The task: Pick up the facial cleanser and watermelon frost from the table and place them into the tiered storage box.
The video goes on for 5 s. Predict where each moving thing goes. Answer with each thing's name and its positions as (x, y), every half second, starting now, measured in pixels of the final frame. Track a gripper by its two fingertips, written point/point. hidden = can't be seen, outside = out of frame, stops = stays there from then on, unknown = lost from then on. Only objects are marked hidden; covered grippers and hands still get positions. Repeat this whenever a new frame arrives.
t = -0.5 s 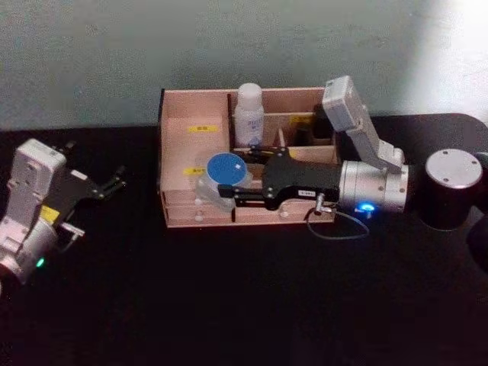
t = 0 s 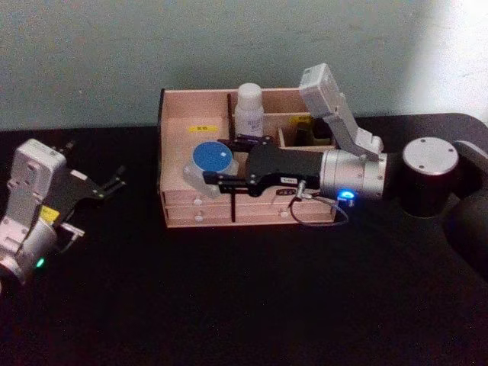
clear jar with blue lid: (211, 169) (205, 164) (199, 159) (196, 157) stops
robot's right gripper: (206, 172)/(219, 144) (197, 161)/(211, 134) (191, 160)/(205, 135) (190, 157)/(205, 133) (190, 155)/(205, 132) (190, 155)/(205, 132) (188, 161)/(209, 129) (188, 161)/(209, 128) (192, 143)/(215, 108) (225, 166)/(247, 126) (303, 195)/(329, 157)

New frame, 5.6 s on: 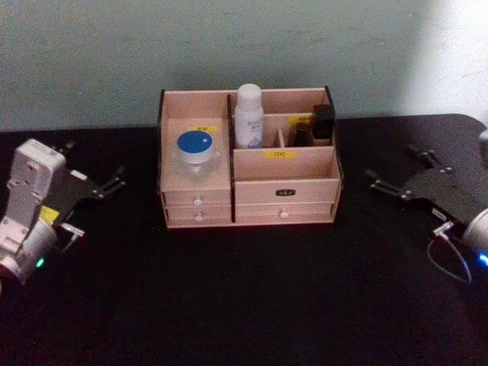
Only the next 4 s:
robot's right gripper: (375, 170)/(416, 148) (385, 176)/(431, 161) (376, 181)/(420, 165) stops

